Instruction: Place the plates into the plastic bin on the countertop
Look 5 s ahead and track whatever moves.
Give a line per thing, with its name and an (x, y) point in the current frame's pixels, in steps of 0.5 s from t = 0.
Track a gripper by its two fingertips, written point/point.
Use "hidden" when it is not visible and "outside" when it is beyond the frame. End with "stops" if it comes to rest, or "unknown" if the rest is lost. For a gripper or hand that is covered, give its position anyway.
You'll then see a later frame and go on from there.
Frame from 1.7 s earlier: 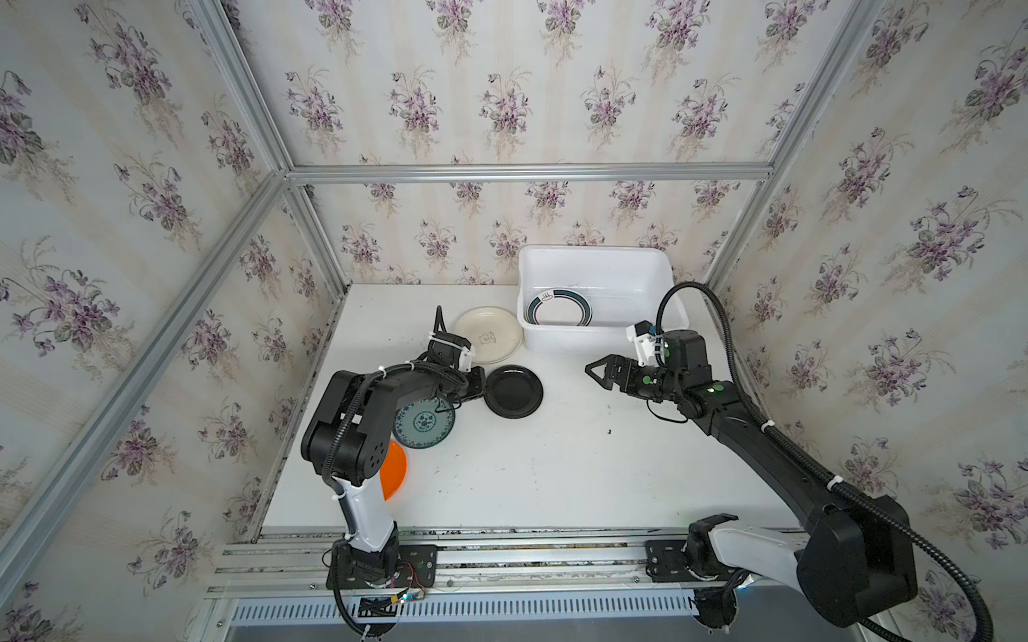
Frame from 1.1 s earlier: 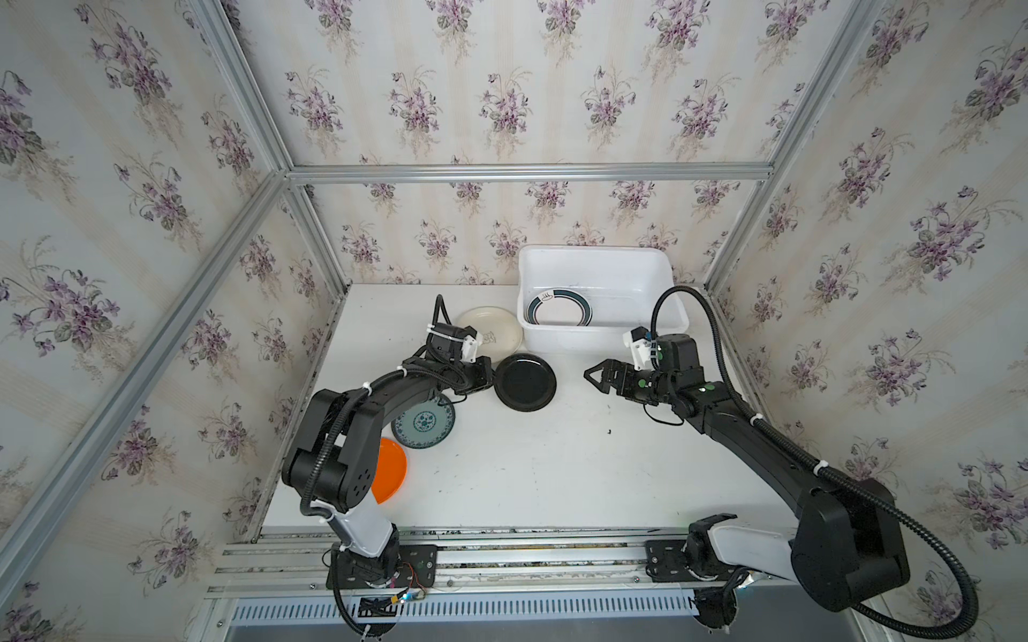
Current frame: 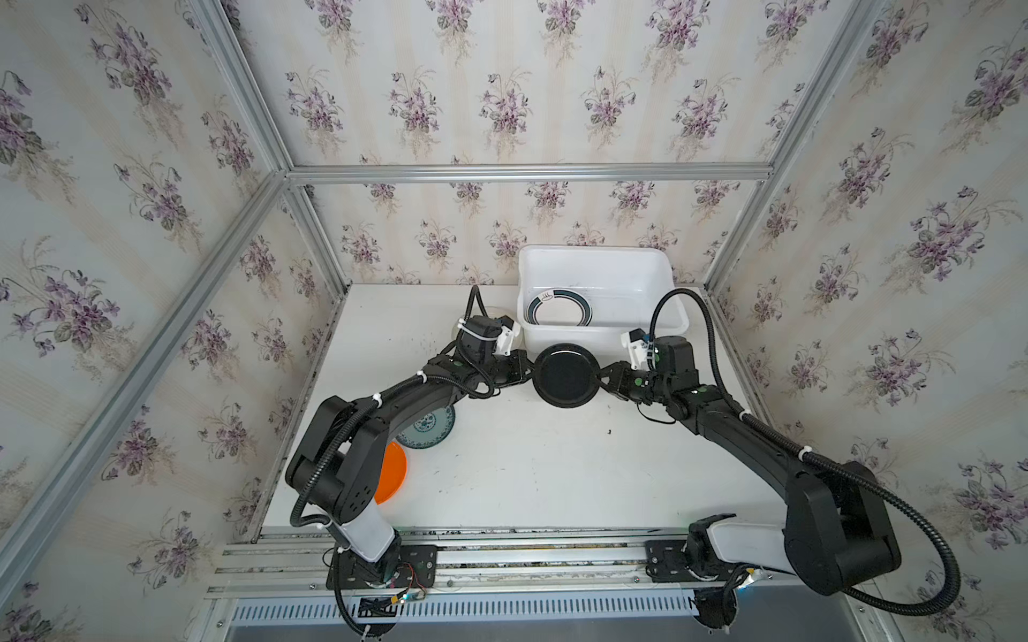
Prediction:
black plate: (567, 376) (568, 360) (571, 335) (574, 306) (576, 302) (569, 307) (562, 310) stops
left gripper: (538, 368)/(538, 372) (539, 351)/(538, 362) (531, 336)/(528, 349) (518, 321)/(511, 335) (512, 315)/(504, 329) (511, 315)/(503, 329) (511, 315)/(503, 329) (495, 307)/(488, 320) (469, 305)/(464, 316) (464, 305)/(459, 316) (458, 313)/(455, 323)
right gripper: (596, 376)/(602, 385) (598, 361)/(602, 367) (600, 334)/(603, 340) (602, 301)/(604, 307) (601, 293)/(603, 300) (592, 295)/(594, 303) (586, 291)/(588, 307) (590, 261)/(597, 274) (602, 276)/(618, 295) (609, 291)/(628, 313) (609, 318)/(628, 339)

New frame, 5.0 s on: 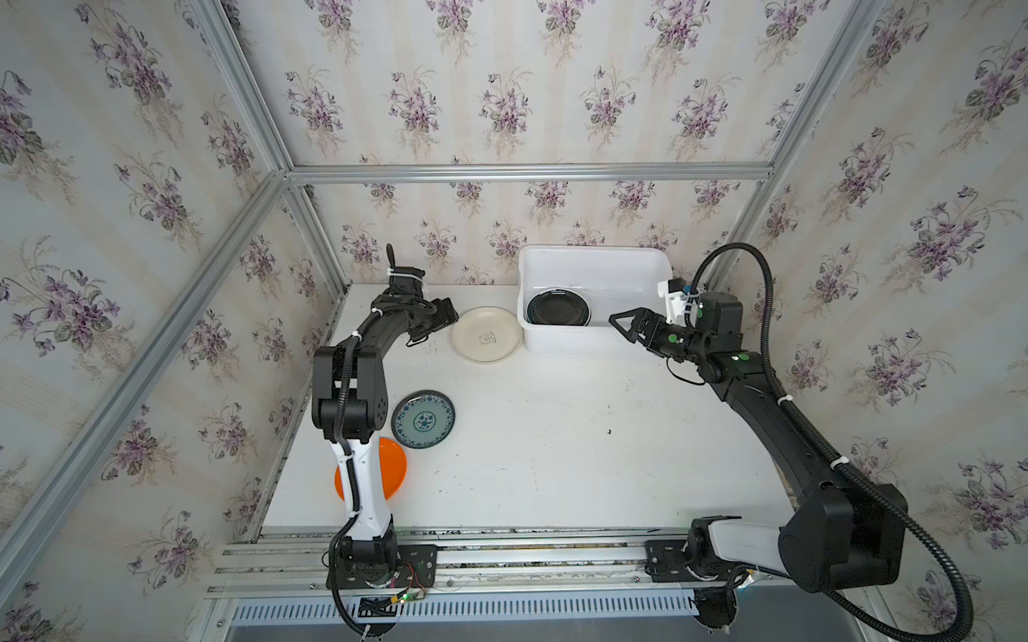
cream plate: (485, 334) (485, 334) (485, 334) (485, 334) (486, 334) (483, 331) (475, 323) (467, 315) (478, 308) (513, 306) (529, 311)
left gripper: (458, 313)/(455, 323) (460, 316)/(456, 325) (461, 319)/(458, 328) (461, 325)/(458, 333) (462, 328)/(459, 334) (459, 328)/(456, 334) (449, 323)/(447, 329) (439, 318)/(438, 324) (447, 313)/(446, 319) (478, 310)/(478, 317) (496, 313)/(496, 319)
right gripper: (609, 318)/(628, 339) (609, 320)/(628, 341) (609, 323)/(628, 344) (609, 324)/(628, 345) (611, 325)/(630, 345) (611, 326)/(631, 346) (610, 327)/(629, 347) (608, 327)/(627, 349) (594, 326)/(612, 347) (567, 322)/(583, 340) (566, 321)/(581, 338)

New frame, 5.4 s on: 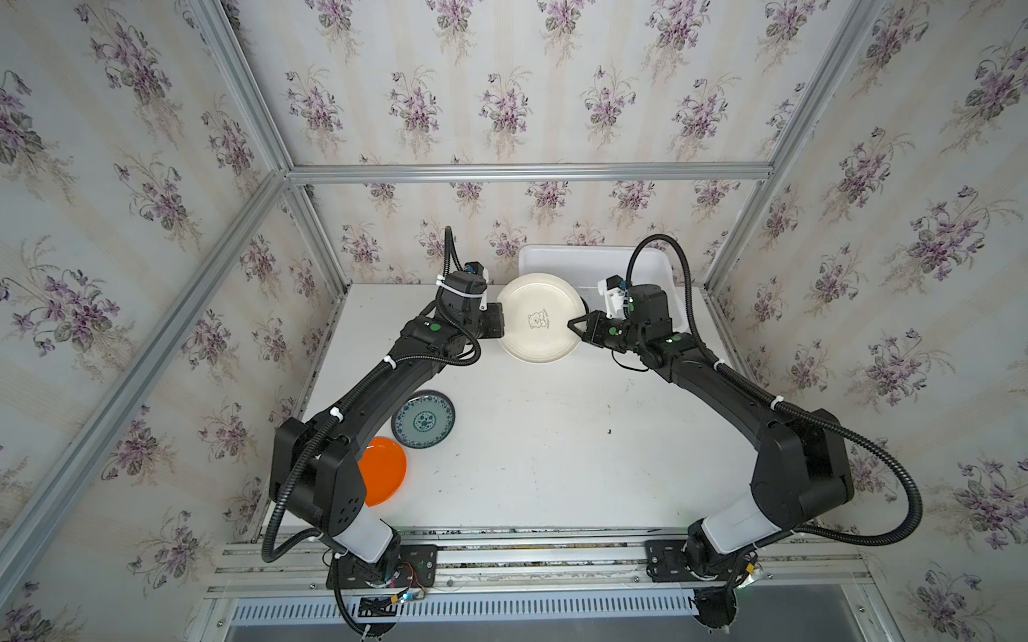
cream plate: (540, 318) (549, 310) (557, 306) (565, 302) stops
left gripper: (506, 318)/(506, 324) (519, 308)/(519, 327) (513, 307)/(514, 327) (507, 307)/(509, 327) (503, 310)/(504, 331) (494, 319)/(496, 341) (468, 350)/(467, 368) (442, 381)/(439, 396) (429, 400)/(423, 413) (430, 400)/(426, 411) (438, 398)/(436, 406)
right gripper: (567, 323)/(581, 337) (577, 316)/(586, 327) (582, 311)/(590, 319) (588, 306)/(594, 311) (588, 295)/(589, 308) (586, 287)/(585, 308) (587, 294)/(593, 315) (588, 300)/(601, 323) (590, 312)/(606, 334) stops

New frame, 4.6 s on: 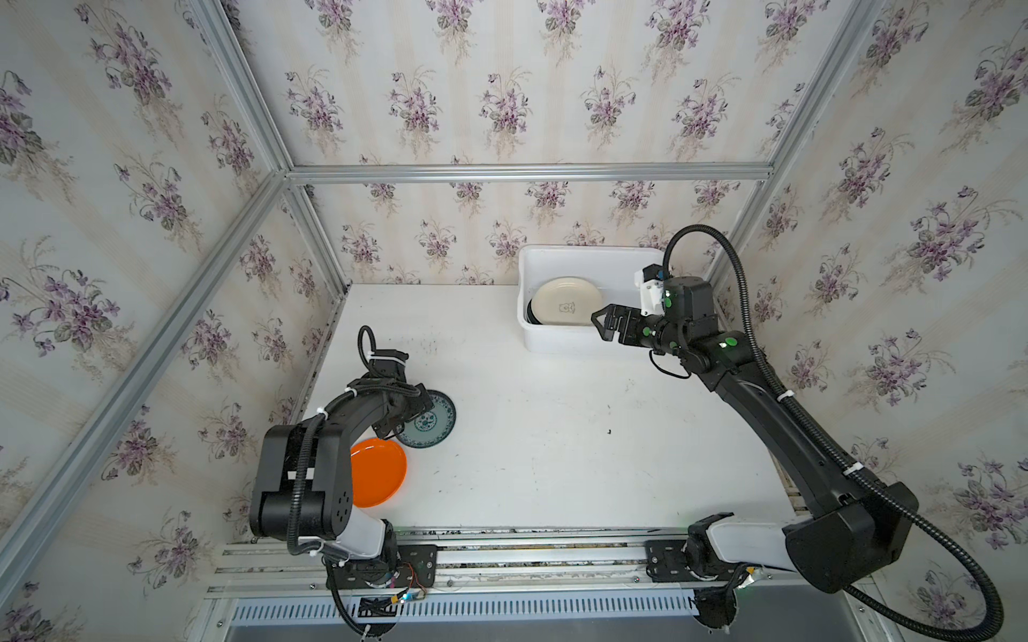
blue patterned plate: (424, 419) (446, 413) (467, 407) (480, 402) (492, 397) (505, 384) (519, 368) (542, 360) (562, 355) (568, 355) (574, 352)
left gripper: (431, 400)/(427, 409) (440, 397)/(438, 405) (450, 394)/(449, 401) (460, 392)/(459, 398) (470, 389)/(469, 395) (481, 376)/(479, 383) (491, 361)/(490, 368) (515, 352)/(513, 359) (535, 347)/(533, 353) (540, 347)/(539, 353) (541, 338)/(538, 349)
right gripper: (591, 316)/(606, 339) (590, 317)/(604, 340) (589, 319)/(602, 341) (589, 327)/(603, 347) (589, 334)/(604, 353) (587, 340)/(603, 358) (583, 345)/(602, 363) (587, 346)/(602, 362) (591, 347)/(602, 361) (596, 349)/(604, 358) (604, 347)/(609, 355)

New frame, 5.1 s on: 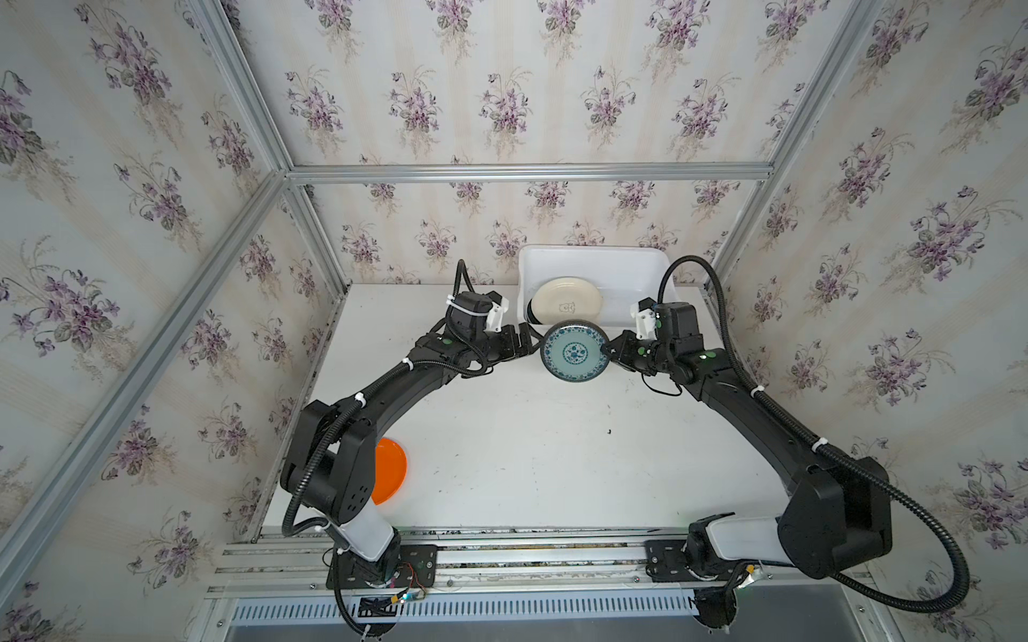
blue patterned plate: (575, 351) (589, 335) (586, 300) (577, 291) (566, 307) stops
orange plate: (371, 472) (371, 472) (371, 472) (371, 472) (371, 472) (371, 472) (371, 472) (379, 466) (400, 452) (420, 438) (430, 430)
left gripper: (541, 335)/(538, 348) (525, 334)/(517, 345) (505, 334)/(496, 349) (487, 337)/(482, 356) (473, 353)/(472, 373) (461, 374)/(461, 394) (449, 396)/(451, 415) (449, 408)/(453, 426) (469, 403)/(472, 423) (488, 399)/(491, 421) (467, 396)/(469, 416)
right gripper: (606, 347)/(610, 355) (615, 334)/(620, 340) (613, 298)/(616, 305) (601, 285)/(603, 292) (590, 289)/(592, 298) (583, 290)/(589, 303) (576, 291)/(586, 308) (574, 294)/(587, 314) (581, 299)/(592, 319) (587, 304)/(597, 325) (586, 311)/(598, 331)

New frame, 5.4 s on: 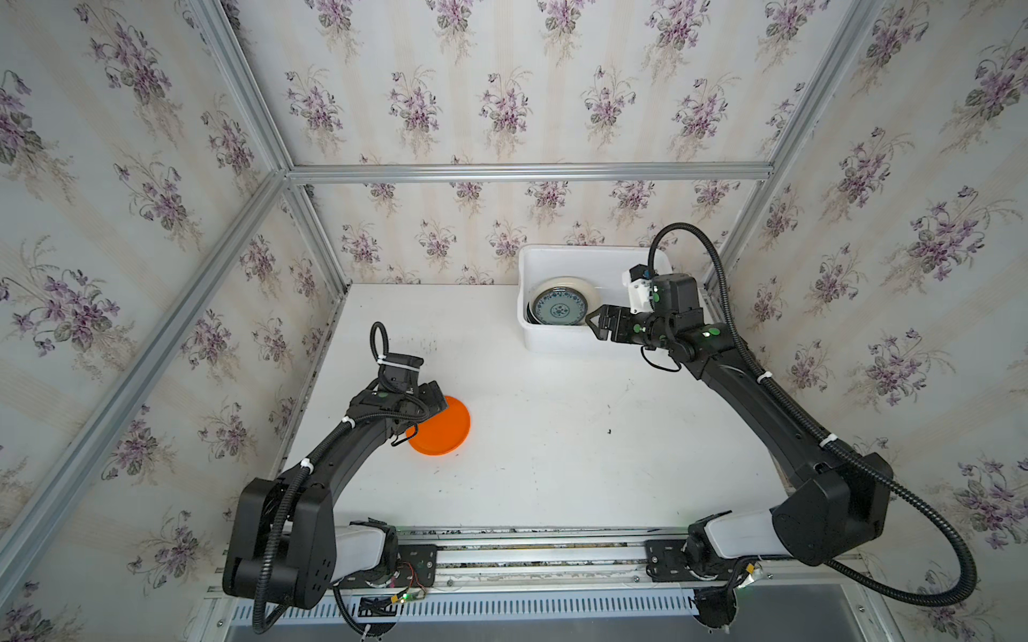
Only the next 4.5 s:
orange plate: (437, 425) (437, 425) (439, 424) (445, 422) (454, 415) (465, 401) (478, 381) (510, 346) (543, 334) (558, 334)
left gripper: (442, 393)/(443, 411) (429, 412)/(428, 426) (425, 415)/(422, 428) (428, 412)/(424, 423) (433, 412)/(430, 420) (441, 402)/(438, 409) (452, 382)/(451, 388) (483, 346)/(482, 351) (514, 331)/(514, 336) (529, 330)/(529, 335)

